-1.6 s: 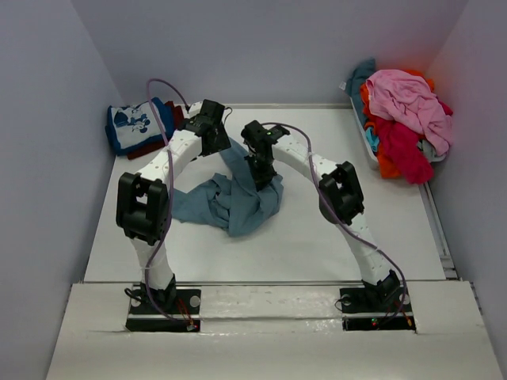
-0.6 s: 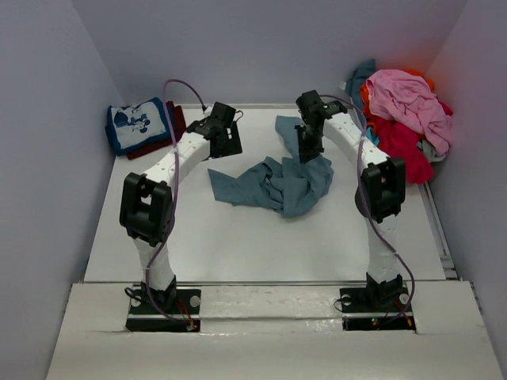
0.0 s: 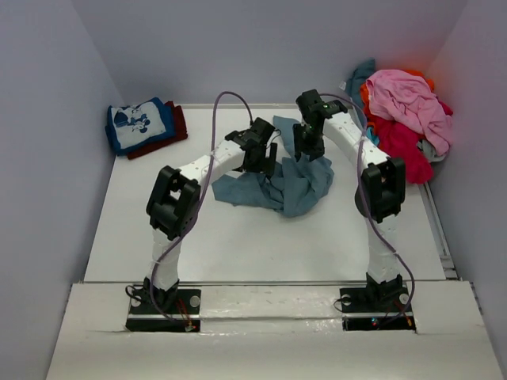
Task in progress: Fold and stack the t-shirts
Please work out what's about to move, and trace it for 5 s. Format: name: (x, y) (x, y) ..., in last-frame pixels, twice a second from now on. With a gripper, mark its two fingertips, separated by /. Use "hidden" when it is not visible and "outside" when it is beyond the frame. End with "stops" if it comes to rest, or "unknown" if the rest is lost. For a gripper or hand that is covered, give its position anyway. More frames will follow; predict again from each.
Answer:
blue-grey t-shirt: (282, 177) (282, 177) (282, 177) (281, 178) (280, 177) (282, 169) (302, 156) (297, 145) (292, 133) (287, 126) (280, 123)
robot's left gripper: (243, 170)/(267, 173) (234, 167)/(258, 168) (230, 162)/(255, 163) (228, 161)/(253, 161) (228, 161)/(253, 161) (229, 163)/(253, 163) (228, 165)/(252, 166) (227, 165)/(251, 165) (223, 162)/(246, 161) (217, 141)/(219, 141) (186, 102)/(186, 102)
robot's right gripper: (298, 160)/(310, 160) (288, 177)/(299, 176) (286, 188)/(296, 186) (279, 198)/(289, 196) (286, 194)/(286, 194) (299, 142)/(299, 142) (299, 126)/(299, 126) (295, 130)/(295, 130) (307, 79)/(307, 79) (290, 74)/(290, 74) (288, 68)/(288, 68)

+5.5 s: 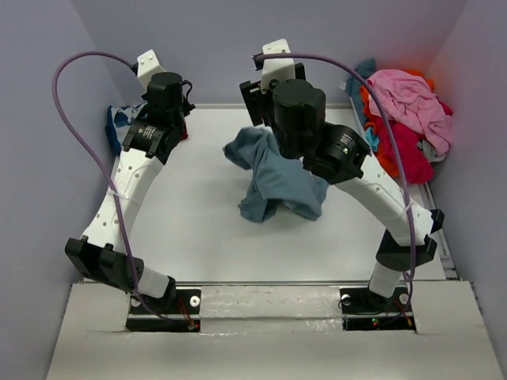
blue-grey t-shirt: (279, 174) (275, 188) (275, 188) (275, 188) (275, 188) (275, 188) (275, 188) (275, 188) (274, 188) (270, 186) (261, 182)
robot's left gripper: (177, 98)/(177, 98) (185, 102)/(185, 102) (208, 168)/(224, 165) (213, 168)/(229, 165) (218, 167)/(233, 165) (217, 170)/(231, 168) (218, 176)/(230, 174) (219, 176)/(229, 174) (224, 176)/(224, 176) (207, 169)/(207, 169) (193, 161)/(193, 161)
robot's right gripper: (258, 90)/(287, 81) (264, 108)/(289, 101) (283, 140)/(304, 138) (292, 167)/(311, 167) (292, 167)/(310, 167) (294, 167)/(313, 167) (298, 169)/(315, 169) (304, 190)/(316, 191) (305, 184)/(305, 184) (313, 177)/(313, 177) (331, 162)/(331, 162)

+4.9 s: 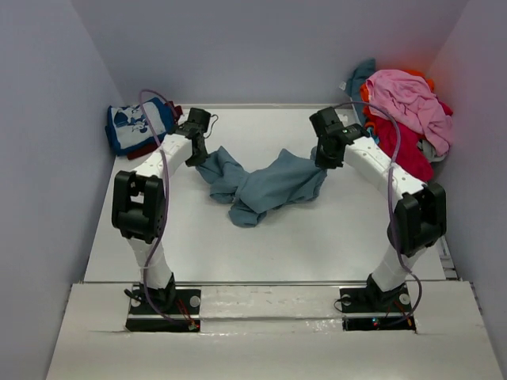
blue-grey t-shirt: (262, 184) (258, 177) (262, 177) (266, 182) (274, 190) (280, 196) stops
robot's left gripper: (196, 163)/(196, 163) (170, 152)/(170, 152) (162, 153)/(162, 153) (155, 152)/(155, 152) (151, 164)/(174, 150) (214, 171)/(240, 169) (204, 208)/(230, 207) (219, 205)/(245, 206) (222, 202)/(248, 203) stops
robot's right gripper: (327, 165)/(327, 165) (349, 154)/(349, 154) (371, 149)/(371, 149) (384, 158)/(384, 158) (364, 170)/(366, 170) (346, 169)/(348, 169) (311, 153)/(313, 154) (292, 158)/(294, 159) (294, 163)/(299, 164) (298, 169)/(303, 169) (288, 166)/(300, 167)

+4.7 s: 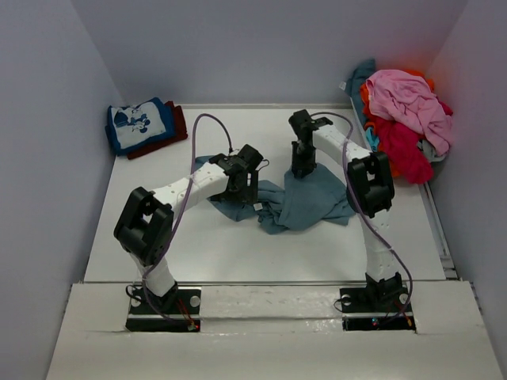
blue-grey t-shirt: (280, 196) (280, 196) (280, 196) (280, 196) (280, 196) (280, 196) (280, 196) (280, 196) (279, 196) (272, 191) (263, 189)
robot's left gripper: (222, 201)/(248, 203) (223, 202)/(248, 203) (224, 201)/(249, 203) (224, 201)/(249, 203) (228, 203)/(253, 208) (235, 220)/(257, 232) (254, 217)/(275, 230) (268, 216)/(281, 225) (270, 225)/(270, 225) (263, 203)/(263, 203) (240, 186)/(240, 186)
robot's right gripper: (296, 175)/(302, 176) (287, 157)/(299, 159) (289, 168)/(301, 169) (294, 172)/(295, 173) (296, 172)/(296, 172) (297, 172)/(297, 172) (299, 172)/(299, 172) (301, 171)/(301, 171) (301, 171)/(301, 171) (306, 157)/(306, 157) (332, 125)/(332, 125)

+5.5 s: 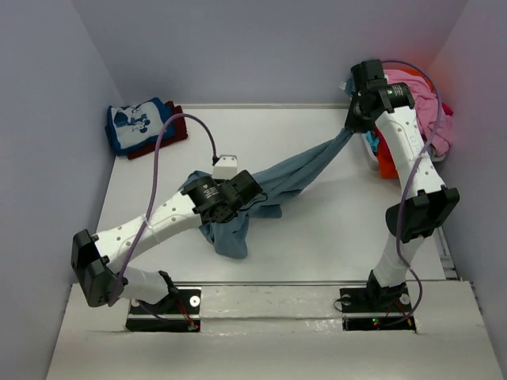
blue-grey t-shirt: (254, 194) (265, 189) (275, 176) (285, 163) (291, 154) (286, 152) (278, 152) (275, 157) (272, 164) (271, 169) (271, 169)
robot's left gripper: (219, 208)/(219, 208) (203, 206)/(203, 206) (200, 172)/(200, 172) (176, 125)/(176, 125) (146, 101)/(146, 101) (149, 100)/(149, 100) (164, 78)/(164, 78) (180, 94)/(180, 94) (181, 123)/(203, 118) (202, 148)/(227, 148) (207, 199)/(227, 200)
robot's right gripper: (355, 129)/(355, 129) (359, 129)/(359, 129) (388, 127)/(388, 127) (402, 124)/(402, 124) (418, 108)/(418, 108) (400, 101)/(400, 101) (383, 85)/(383, 85) (345, 100)/(345, 100) (335, 120)/(348, 124) (334, 143)/(342, 145) (322, 184)/(322, 184)

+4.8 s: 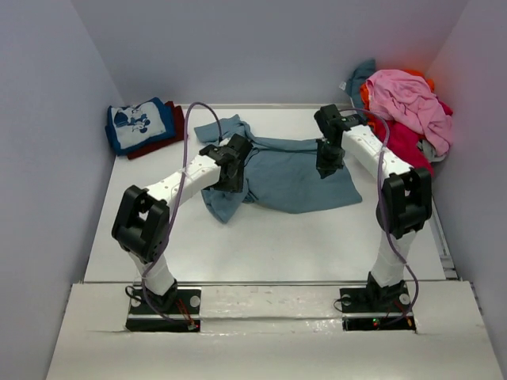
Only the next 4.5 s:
blue-grey t-shirt: (271, 169) (271, 169) (271, 169) (273, 169) (268, 178) (261, 188) stops
robot's left gripper: (210, 189)/(231, 191) (211, 200)/(232, 201) (221, 210)/(222, 210) (215, 197)/(215, 197) (184, 159)/(184, 159) (177, 180)/(201, 177) (195, 163)/(219, 161) (208, 159)/(230, 159) (208, 154)/(229, 153) (209, 160)/(230, 159)
robot's right gripper: (323, 176)/(323, 176) (319, 189)/(320, 189) (318, 196)/(319, 196) (320, 200)/(320, 200) (332, 215)/(332, 215) (333, 214)/(333, 214) (324, 188)/(325, 188) (324, 193)/(326, 193) (311, 168)/(313, 168) (313, 161)/(315, 161)

